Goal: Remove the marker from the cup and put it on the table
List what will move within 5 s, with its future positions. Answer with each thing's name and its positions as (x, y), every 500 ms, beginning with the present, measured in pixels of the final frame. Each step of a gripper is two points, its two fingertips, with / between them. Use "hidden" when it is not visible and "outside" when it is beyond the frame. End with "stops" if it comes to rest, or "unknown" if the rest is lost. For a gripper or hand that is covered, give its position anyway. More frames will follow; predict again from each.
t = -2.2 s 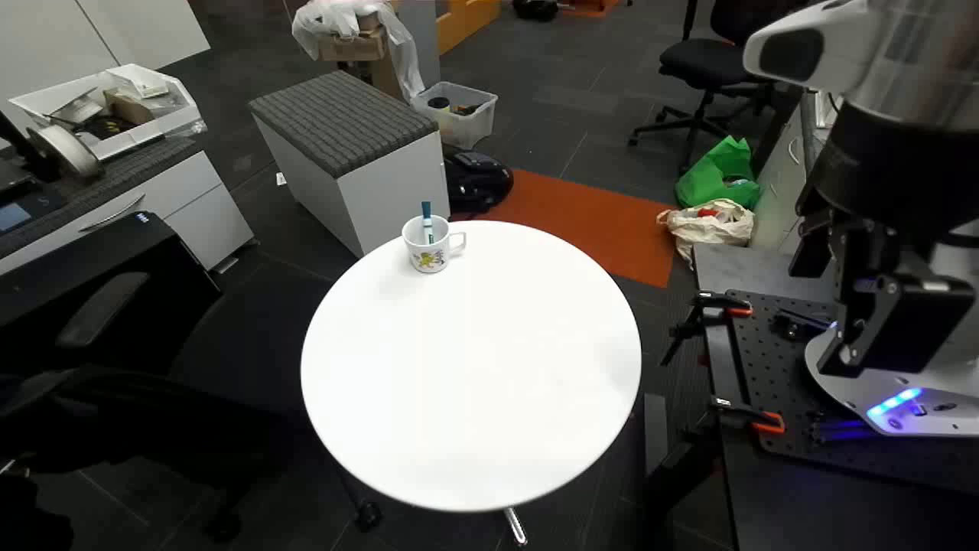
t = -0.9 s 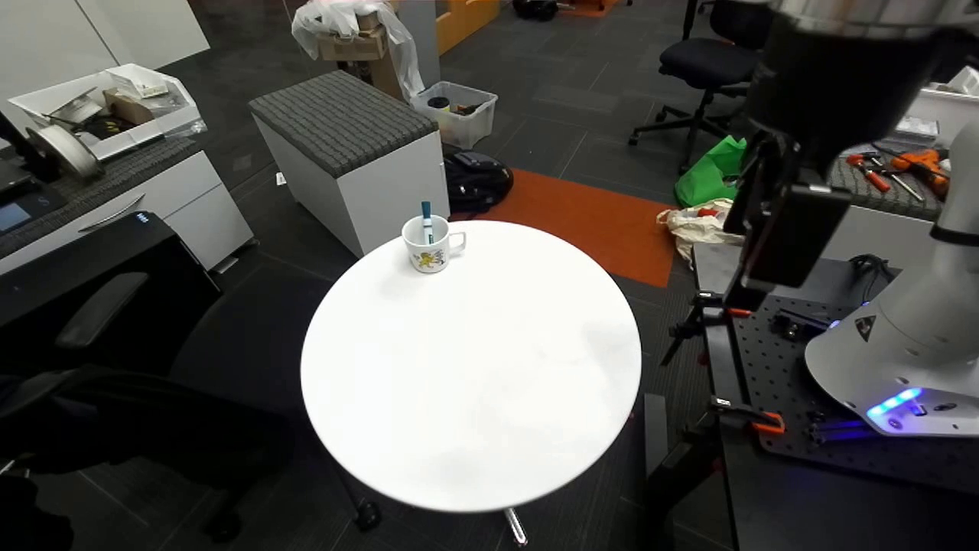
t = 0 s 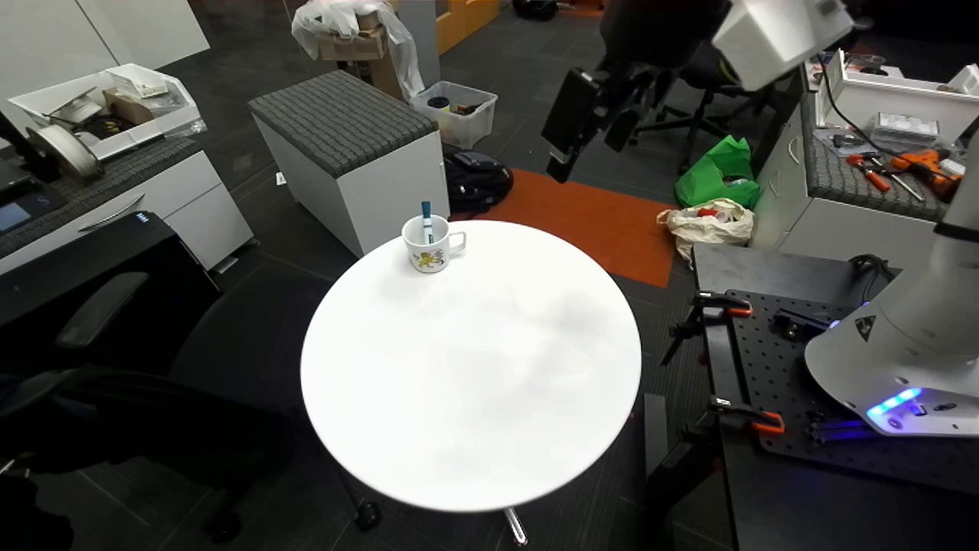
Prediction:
gripper: (607, 147)/(556, 175) (576, 117)/(517, 136) (557, 108)/(499, 125) (534, 121)/(480, 135) (519, 147)/(468, 162) (514, 162)/(464, 177) (508, 157)/(459, 171) (485, 163)/(438, 177) (467, 178)/(428, 190) (454, 186)/(422, 195) (452, 188)/(423, 196)

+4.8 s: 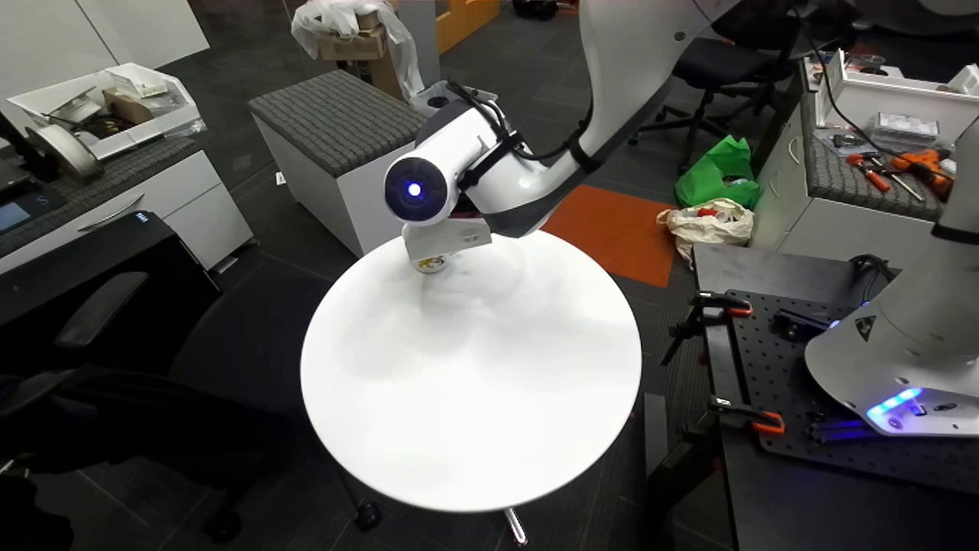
gripper: (453, 188)/(423, 196) (451, 189)/(424, 196) (445, 192)/(420, 199) (442, 195)/(417, 201) (441, 196)/(416, 203) (441, 197)/(416, 204) (437, 200)/(422, 205) (433, 201)/(424, 203) (424, 202)/(414, 204) (416, 191)/(406, 194) (426, 172)/(415, 174)

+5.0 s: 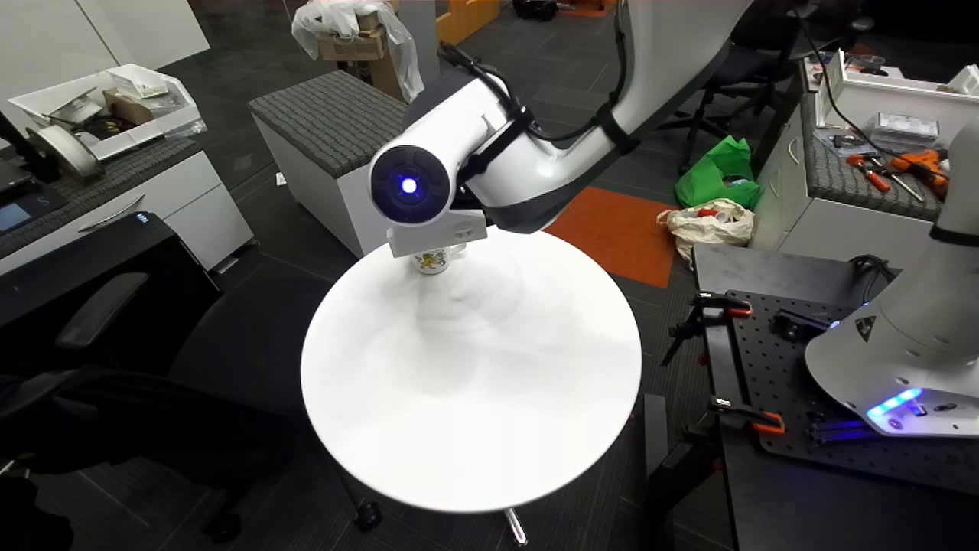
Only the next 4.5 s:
teal and white marker: hidden hidden hidden (459, 299) (491, 312) (486, 319) (482, 325) stops
gripper: (426, 172)/(415, 174) (421, 166)/(408, 169) (410, 214)/(399, 219) (437, 260)/(428, 268) (463, 277)/(456, 287) (472, 266)/(458, 289) (472, 239)/(442, 283) (452, 206)/(412, 244) (444, 184)/(398, 215) (447, 177)/(400, 208)

